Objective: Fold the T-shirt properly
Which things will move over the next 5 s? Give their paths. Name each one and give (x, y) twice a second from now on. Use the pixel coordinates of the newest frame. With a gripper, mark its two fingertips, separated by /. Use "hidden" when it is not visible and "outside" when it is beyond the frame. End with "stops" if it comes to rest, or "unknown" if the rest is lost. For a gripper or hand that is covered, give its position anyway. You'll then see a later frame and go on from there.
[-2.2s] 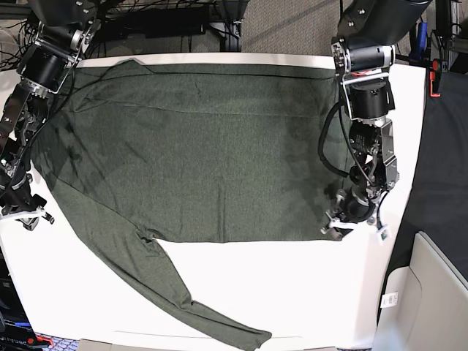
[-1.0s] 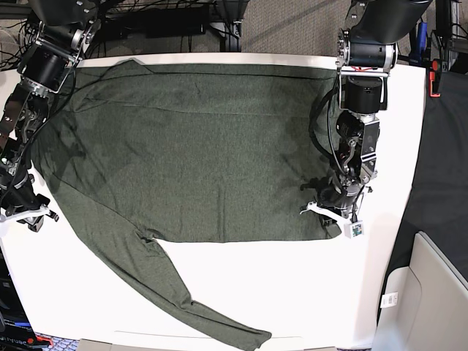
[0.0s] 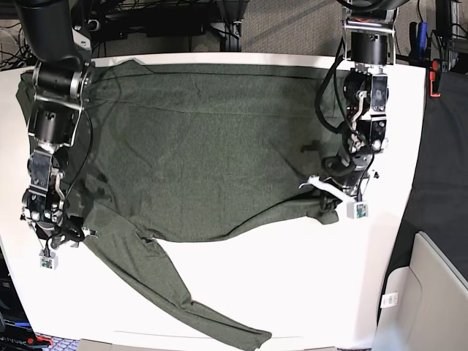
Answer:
dark green long-sleeved T-shirt: (184, 163) (184, 162) (184, 161) (183, 160) (184, 161) (184, 157) (184, 156) (184, 156) (184, 155) (180, 147) (175, 137)
robot's left gripper: (325, 207)/(324, 207) (338, 204)/(337, 204) (336, 202)/(335, 202) (337, 197)/(336, 197) (338, 201)/(336, 201) (343, 194)/(342, 195) (346, 193)/(345, 193) (346, 195)/(345, 195) (346, 193)/(345, 193) (345, 185)/(344, 185) (349, 171)/(348, 171)
robot's right gripper: (77, 239)/(65, 236) (76, 227)/(59, 224) (77, 212)/(60, 210) (80, 206)/(71, 204) (89, 199)/(87, 199) (65, 181)/(63, 181) (86, 207)/(64, 211) (96, 202)/(76, 205) (96, 198)/(95, 198) (63, 172)/(62, 172) (24, 155)/(23, 155)

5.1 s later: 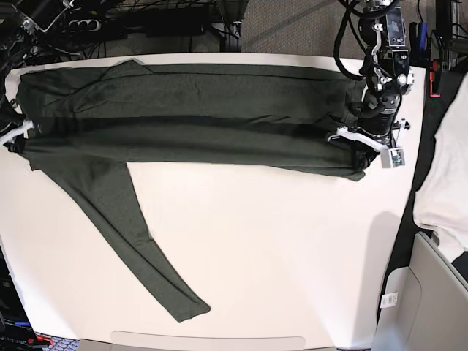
dark green long-sleeved T-shirt: (174, 135) (171, 132) (164, 128) (164, 128) (164, 127) (164, 127) (164, 127) (164, 126) (164, 125) (164, 124) (167, 119)
robot's left gripper: (356, 167)/(355, 168) (357, 151)/(355, 151) (349, 131)/(348, 131) (353, 129)/(342, 131) (356, 135)/(342, 136) (361, 144)/(341, 147) (369, 155)/(346, 159) (369, 155)/(346, 159) (370, 159)/(347, 163) (371, 161)/(348, 165) (373, 163)/(349, 167)
robot's right gripper: (23, 146)/(22, 146) (24, 143)/(22, 143) (25, 137)/(24, 137) (24, 125)/(23, 125) (21, 136)/(8, 134) (66, 210)/(53, 211) (109, 229)/(89, 232) (114, 223)/(95, 222) (117, 217)/(114, 217) (109, 197)/(107, 197) (142, 153)/(139, 155)

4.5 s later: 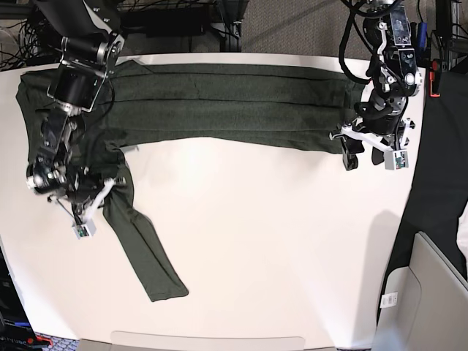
dark green long-sleeved T-shirt: (164, 124) (167, 119) (169, 115) (169, 114) (169, 113) (169, 113) (169, 113) (169, 113) (170, 112) (174, 111) (180, 109)
robot's left gripper: (371, 161)/(348, 165) (373, 163)/(349, 167) (372, 161)/(349, 165) (367, 154)/(345, 158) (367, 155)/(345, 159) (365, 155)/(342, 159) (364, 151)/(341, 156) (365, 152)/(342, 157) (366, 153)/(344, 157) (369, 153)/(346, 157) (406, 149)/(385, 157)
robot's right gripper: (109, 197)/(107, 197) (142, 153)/(139, 155) (171, 130)/(169, 131) (178, 107)/(177, 110) (173, 99)/(156, 122) (135, 169)/(111, 180) (156, 203)/(133, 211) (170, 200)/(148, 207) (188, 188)/(186, 189) (252, 181)/(250, 183) (316, 144)/(314, 147)

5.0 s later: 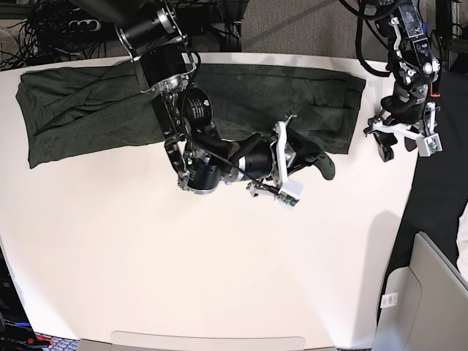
dark green long-sleeved T-shirt: (180, 109) (180, 109) (180, 108) (180, 108) (180, 108) (180, 108) (186, 111) (195, 114) (200, 117) (192, 118) (168, 115)
robot's left gripper: (406, 149)/(385, 157) (410, 147)/(389, 156) (388, 113)/(363, 118) (379, 119)/(353, 120) (370, 116)/(345, 118) (360, 116)/(337, 119) (344, 111)/(327, 107) (327, 117)/(322, 115) (355, 150)/(350, 148) (332, 151)/(326, 150) (274, 150)/(269, 148)
robot's right gripper: (316, 144)/(314, 147) (310, 137)/(302, 153) (237, 139)/(228, 155) (166, 131)/(154, 147) (148, 119)/(135, 133) (144, 116)/(131, 130) (144, 116)/(131, 130) (117, 116)/(103, 128) (100, 118)/(86, 130) stops

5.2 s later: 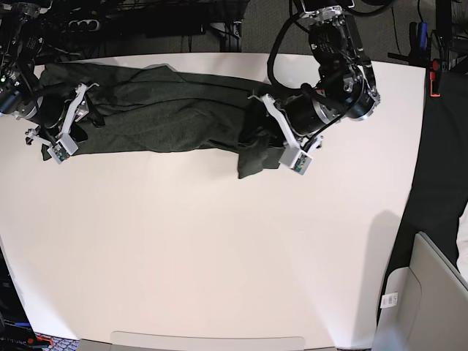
dark green long-sleeved T-shirt: (162, 115) (152, 112) (151, 111) (153, 112) (154, 112) (154, 112) (160, 115) (171, 121) (182, 127) (186, 127) (186, 124)
robot's left gripper: (252, 142)/(247, 139) (204, 130)/(200, 126) (187, 131)/(177, 118) (275, 147)/(261, 137) (267, 118)/(249, 110) (257, 121)/(245, 117) (285, 138)/(282, 137) (291, 139)/(288, 138) (287, 137)/(284, 137) stops
robot's right gripper: (101, 118)/(86, 130) (100, 123)/(85, 135) (100, 122)/(86, 134) (96, 124)/(81, 135) (96, 124)/(82, 135) (71, 118)/(56, 128) (35, 96)/(20, 102) (64, 112)/(45, 117) (89, 117)/(72, 120) (120, 118)/(103, 122) (125, 112)/(122, 113)

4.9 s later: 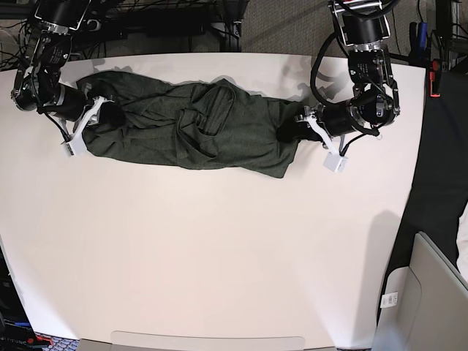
dark green long-sleeved T-shirt: (189, 127) (189, 121) (208, 124) (228, 126) stops
robot's left gripper: (284, 136)/(281, 136) (278, 133)/(275, 133) (275, 133)/(272, 133) (272, 126)/(269, 126) (270, 123)/(267, 122) (269, 123)/(266, 123) (270, 123)/(266, 123) stops
robot's right gripper: (124, 113)/(121, 114) (102, 122)/(99, 123) (171, 133)/(168, 135) (249, 145)/(246, 148) (264, 158)/(261, 161) (258, 145)/(245, 162) (159, 129)/(143, 146) (185, 124)/(173, 146) (193, 120)/(182, 143) (214, 117)/(208, 132) (242, 124)/(239, 130)

